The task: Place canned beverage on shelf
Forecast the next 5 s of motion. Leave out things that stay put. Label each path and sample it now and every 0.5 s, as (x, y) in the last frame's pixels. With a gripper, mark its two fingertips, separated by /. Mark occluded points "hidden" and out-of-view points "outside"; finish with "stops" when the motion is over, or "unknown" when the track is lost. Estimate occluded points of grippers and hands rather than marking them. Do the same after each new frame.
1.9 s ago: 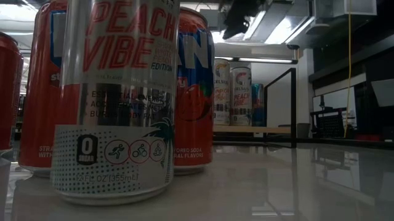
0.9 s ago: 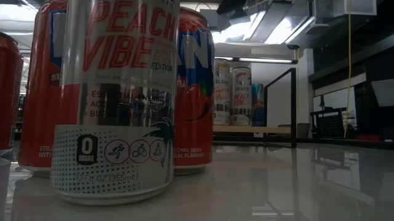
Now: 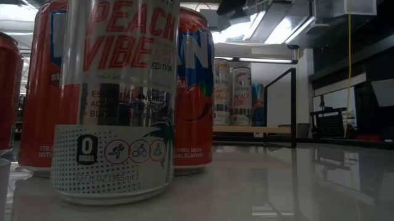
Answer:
left gripper: outside outside (25, 50)/(0, 42) (25, 76)/(0, 68) (25, 77)/(0, 69) (24, 78)/(0, 70) (26, 77)/(0, 70) (21, 76)/(0, 70) (18, 76)/(0, 70) outside outside

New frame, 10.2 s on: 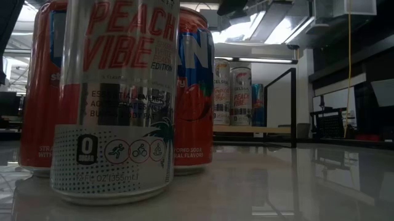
right gripper: outside outside outside outside outside outside outside outside (196, 38)/(183, 33) (190, 54)/(175, 48) (184, 70)/(168, 64)

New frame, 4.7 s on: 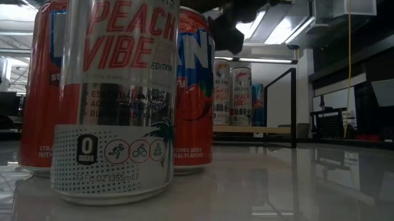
right gripper: (186, 64)/(171, 58) (182, 74)/(166, 68) (182, 75)/(166, 69) (181, 81)/(165, 75) (181, 84)/(165, 78) (179, 83)/(164, 77) (175, 83)/(160, 79) (183, 86)/(167, 82) (212, 87)/(196, 83) (221, 89)/(199, 85) (223, 89)/(199, 85)

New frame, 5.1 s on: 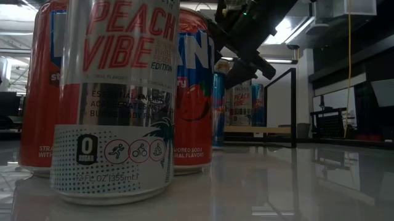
blue Red Bull can: (211, 110) (211, 110) (213, 110) (214, 110) (214, 110) (214, 110) (214, 110) (214, 110) (214, 110) (219, 109) (225, 107)
right gripper: (223, 89)/(199, 85) (223, 90)/(199, 85) (225, 93)/(201, 87) (219, 74)/(196, 68) (209, 62)/(190, 58) (204, 59)/(189, 56) (207, 70)/(194, 68) (210, 83)/(199, 80) (213, 90)/(204, 85) (217, 88)/(211, 83) (221, 85)/(217, 78)

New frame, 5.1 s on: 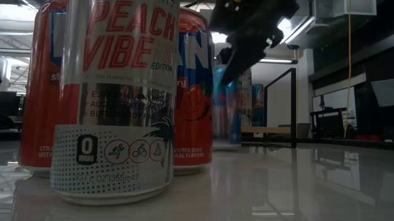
blue Red Bull can: (226, 106) (255, 64) (269, 64) (271, 74) (263, 79) (265, 91) (265, 94) (264, 97) (263, 99) stops
right gripper: (222, 85)/(218, 77) (254, 40)/(250, 33) (265, 44)/(268, 38) (267, 57)/(270, 52) (260, 63)/(263, 58) (262, 76)/(265, 72) (261, 79)/(265, 75) (260, 83)/(264, 78) (260, 85)/(263, 80) stops

